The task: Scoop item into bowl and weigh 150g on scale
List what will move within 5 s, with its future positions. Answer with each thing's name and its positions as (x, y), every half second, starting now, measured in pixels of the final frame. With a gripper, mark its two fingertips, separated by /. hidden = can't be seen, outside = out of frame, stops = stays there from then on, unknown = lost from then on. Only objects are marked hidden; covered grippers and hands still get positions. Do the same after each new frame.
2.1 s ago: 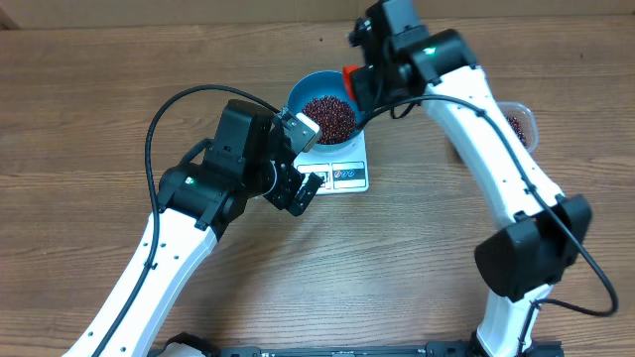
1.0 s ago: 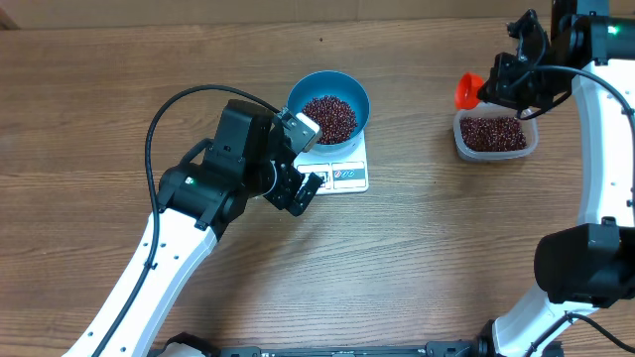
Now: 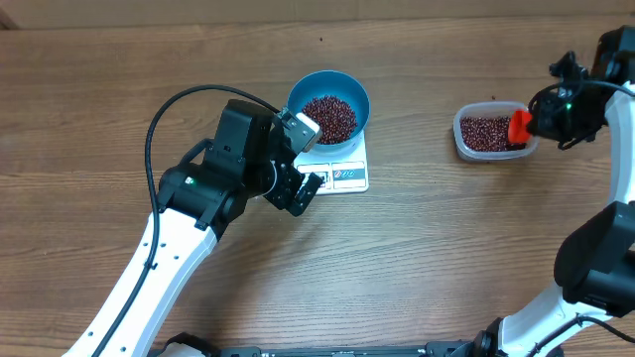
orange measuring scoop: (523, 127) (516, 137) (497, 137) (486, 132) (499, 128) (498, 122) (449, 104) (381, 100) (347, 91) (348, 84) (353, 82)
robot's right gripper: (530, 131)/(530, 131) (522, 143)/(522, 143) (500, 153)/(500, 153) (483, 144)/(484, 144) (512, 140)/(512, 140) (516, 142)/(516, 142) (469, 128)/(469, 128) (395, 105)/(395, 105) (357, 104)/(357, 104) stops

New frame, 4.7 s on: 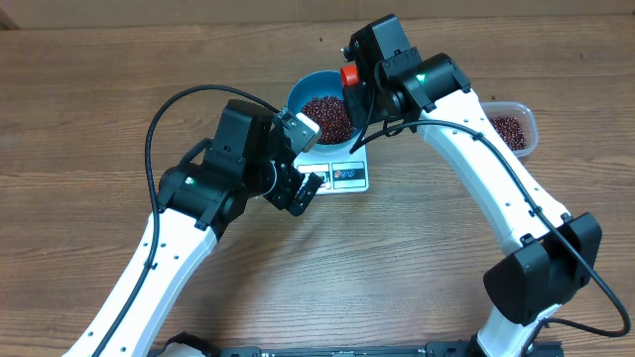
orange measuring scoop: (351, 82) (355, 82) (355, 84) (348, 89) (348, 89) (349, 85) (344, 80) (401, 73) (493, 72) (508, 100) (513, 113)
robot's right gripper: (360, 105)/(360, 105) (367, 102)/(367, 102) (366, 102)/(366, 102) (364, 110)/(364, 110) (363, 110)/(363, 110) (362, 107)/(362, 107) (362, 103)/(362, 103) (397, 90)/(397, 90) (525, 95)/(525, 95) (521, 123)/(521, 123) (520, 127)/(520, 127)

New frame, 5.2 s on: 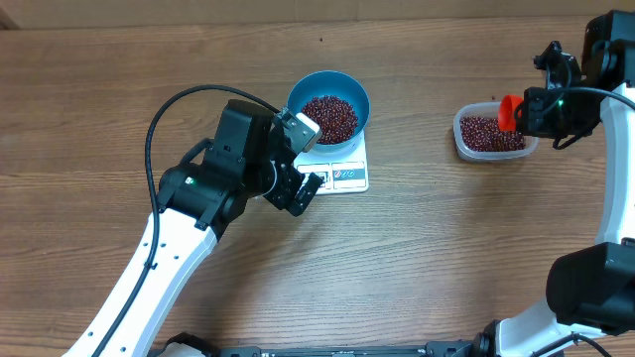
orange measuring scoop: (513, 114) (509, 119) (507, 124) (513, 126) (514, 127) (506, 129) (497, 133) (489, 134) (486, 131) (489, 129) (480, 131)
robot's right gripper: (520, 128)/(520, 128) (513, 135)/(513, 135) (514, 135)/(514, 135) (516, 139)/(516, 139) (518, 141)/(518, 141) (507, 143)/(507, 143) (501, 145)/(501, 145) (495, 148)/(495, 148) (488, 144)/(488, 144) (490, 141)/(490, 141) (481, 141)/(481, 141)

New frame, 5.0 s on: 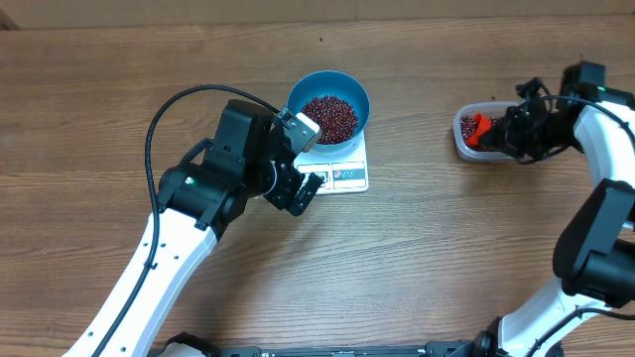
orange measuring scoop: (480, 131) (494, 129) (481, 122) (420, 106) (366, 91) (345, 83) (367, 77) (479, 82) (530, 105) (511, 127) (499, 131)
robot's right gripper: (481, 141)/(481, 141) (514, 143)/(514, 143) (505, 143)/(505, 143) (437, 120)/(437, 120) (375, 108)/(375, 108) (354, 108)/(354, 108) (363, 103)/(363, 103) (511, 100)/(511, 100) (528, 134)/(528, 134) (513, 140)/(514, 140) (494, 142)/(494, 142)

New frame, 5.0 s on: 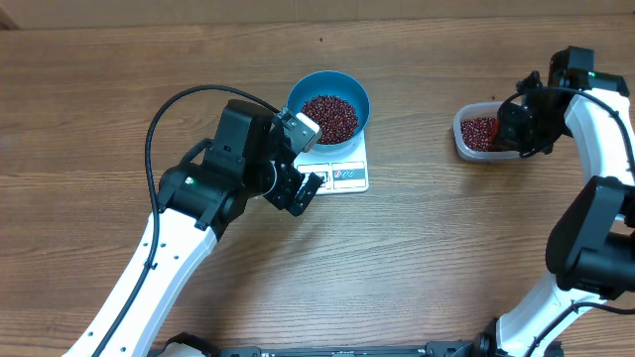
orange measuring scoop: (499, 131) (495, 131) (456, 114) (418, 98) (388, 90) (366, 88) (349, 85) (349, 85) (348, 85) (348, 83) (350, 80)
robot's right gripper: (494, 142)/(494, 142) (500, 145)/(500, 145) (513, 143)/(513, 143) (451, 117)/(451, 117) (382, 113)/(382, 113) (361, 110)/(361, 110) (361, 107)/(361, 107) (362, 107)/(362, 107) (362, 107)/(362, 107) (364, 103)/(364, 103) (365, 103)/(365, 103)

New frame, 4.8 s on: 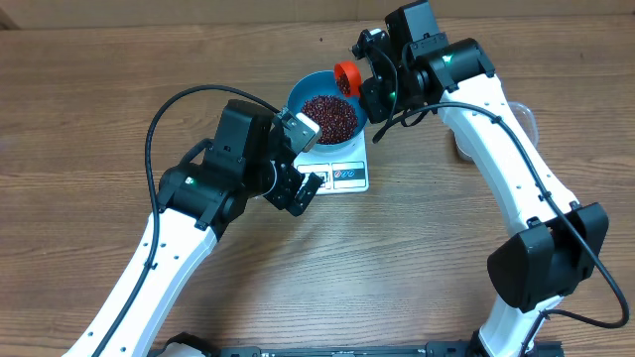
orange measuring scoop: (350, 80) (349, 78) (348, 80) (350, 84) (359, 82) (361, 81) (356, 85) (353, 87) (367, 77) (364, 77) (355, 91)
robot's right gripper: (365, 103)/(365, 103) (364, 100)/(364, 100) (364, 103)/(364, 103) (363, 105)/(363, 105) (385, 100)/(385, 100) (382, 100)/(382, 100) (366, 110)/(366, 110) (370, 107)/(370, 107) (384, 97)/(384, 97) (383, 98)/(383, 98) (370, 111)/(370, 111)

